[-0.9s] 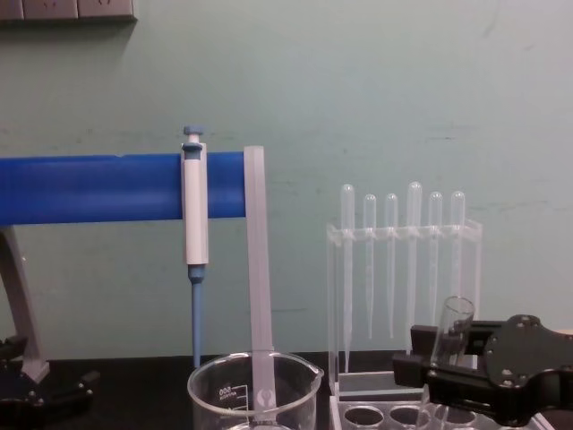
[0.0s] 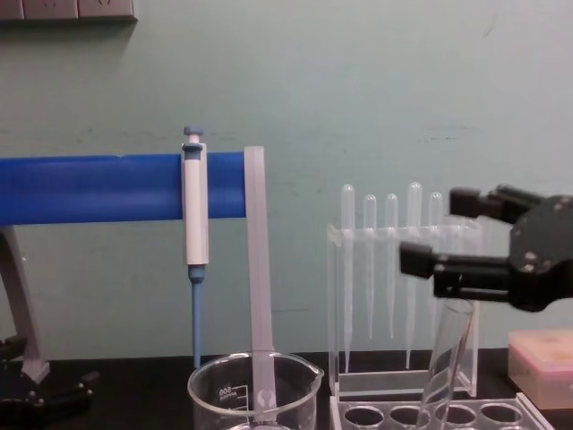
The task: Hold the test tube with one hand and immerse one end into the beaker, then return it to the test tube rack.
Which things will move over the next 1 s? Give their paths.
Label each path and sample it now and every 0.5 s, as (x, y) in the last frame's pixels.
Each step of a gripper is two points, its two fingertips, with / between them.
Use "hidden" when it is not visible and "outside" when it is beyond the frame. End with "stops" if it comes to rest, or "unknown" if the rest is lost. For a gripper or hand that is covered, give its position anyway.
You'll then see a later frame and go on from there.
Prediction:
right gripper: (403, 258)/(453, 202) (492, 235)/(548, 187) (564, 340)/(571, 300)

